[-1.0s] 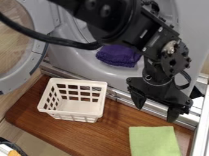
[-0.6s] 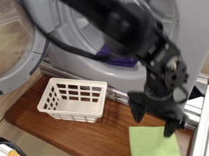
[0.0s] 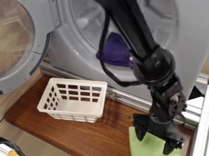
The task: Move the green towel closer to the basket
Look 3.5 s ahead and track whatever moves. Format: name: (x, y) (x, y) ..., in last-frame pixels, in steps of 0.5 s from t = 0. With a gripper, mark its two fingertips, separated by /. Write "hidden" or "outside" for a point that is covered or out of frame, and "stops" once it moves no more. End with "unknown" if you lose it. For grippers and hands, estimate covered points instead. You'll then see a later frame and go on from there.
green towel: (155, 147) (155, 147) (156, 147) (150, 141) (135, 126) (114, 120) (113, 120) (109, 131)
white plastic basket: (73, 100) (73, 100) (73, 100) (73, 100) (73, 100) (66, 99) (65, 99) (63, 100)
black robot gripper: (140, 140)/(166, 154) (145, 148)/(171, 155) (146, 149)/(172, 155) (140, 141)/(163, 153) (126, 125)/(147, 135) (105, 119)/(125, 126) (104, 120)/(124, 126) (97, 127)/(120, 134)

